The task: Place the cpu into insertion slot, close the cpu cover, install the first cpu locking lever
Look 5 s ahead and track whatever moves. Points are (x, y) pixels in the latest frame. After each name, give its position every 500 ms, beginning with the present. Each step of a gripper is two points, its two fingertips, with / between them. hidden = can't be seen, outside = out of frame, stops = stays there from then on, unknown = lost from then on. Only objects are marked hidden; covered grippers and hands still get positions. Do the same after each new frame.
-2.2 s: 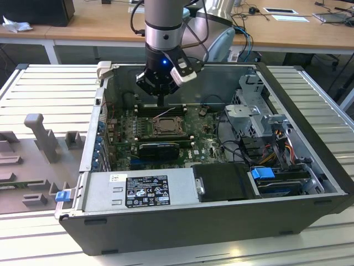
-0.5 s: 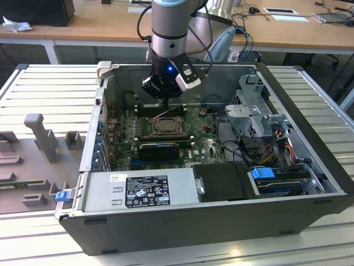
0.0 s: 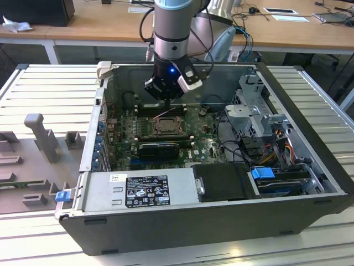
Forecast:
gripper: (167, 109)/(167, 109) (169, 110)/(168, 110) (170, 112)/(170, 112) (171, 113)/(171, 113) (171, 113)/(171, 113) stops

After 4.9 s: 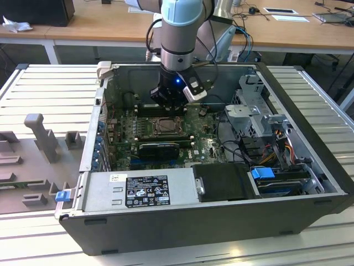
gripper: (172, 116)/(171, 116) (172, 112)/(172, 112) (172, 113)/(172, 113) (172, 113)/(172, 113) (172, 110)/(172, 110) (172, 109)/(172, 110) (173, 111)/(173, 111) (173, 108)/(173, 108) (174, 118)/(174, 118) (174, 126)/(174, 126) (169, 129)/(169, 129)

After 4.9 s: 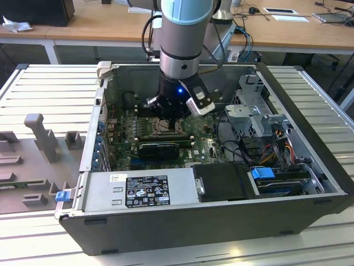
gripper: (171, 128)/(171, 128) (165, 129)/(165, 129) (161, 130)/(160, 130) (158, 133)/(158, 133) (157, 135)/(157, 135) (156, 133)/(156, 133) (155, 135)/(155, 135) (154, 136)/(154, 136) stops

